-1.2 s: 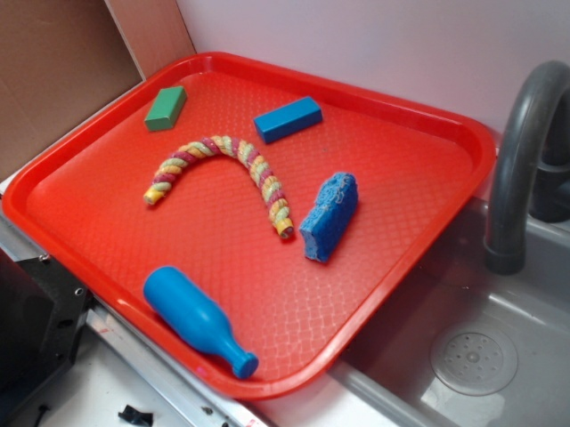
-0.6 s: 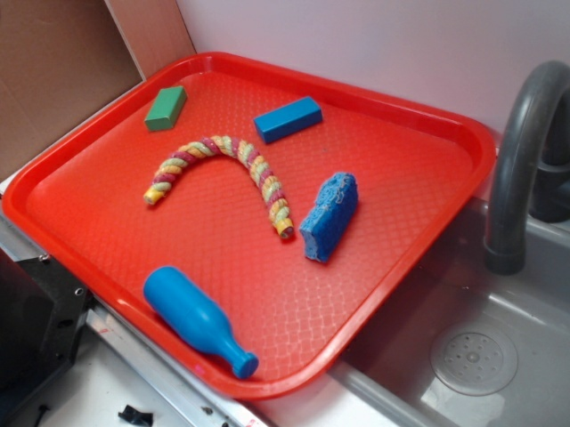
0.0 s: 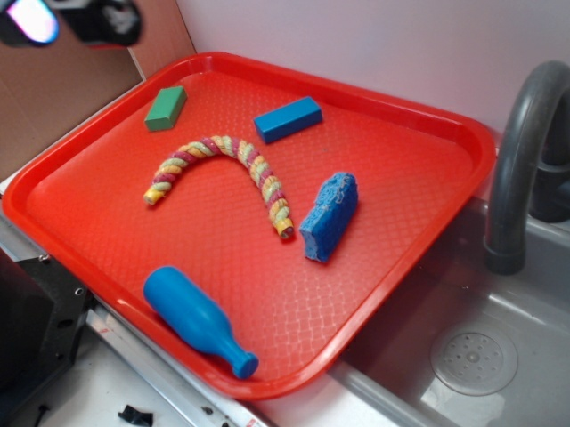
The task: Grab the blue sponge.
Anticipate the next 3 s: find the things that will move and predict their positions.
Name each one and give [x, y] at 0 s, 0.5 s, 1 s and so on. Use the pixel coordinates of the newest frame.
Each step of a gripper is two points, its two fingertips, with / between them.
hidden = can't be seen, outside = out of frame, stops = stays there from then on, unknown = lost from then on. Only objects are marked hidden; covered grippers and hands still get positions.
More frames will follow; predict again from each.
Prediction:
blue sponge: [330, 216] [330, 216] [330, 216] [329, 217] [316, 201] [271, 143] [214, 66]
robot's right gripper: [61, 40]/[128, 38] [217, 97]/[290, 95] [280, 156]/[351, 163] [317, 194]/[381, 209] [328, 205]/[370, 215] [290, 141]/[321, 149] [196, 20]/[228, 23]

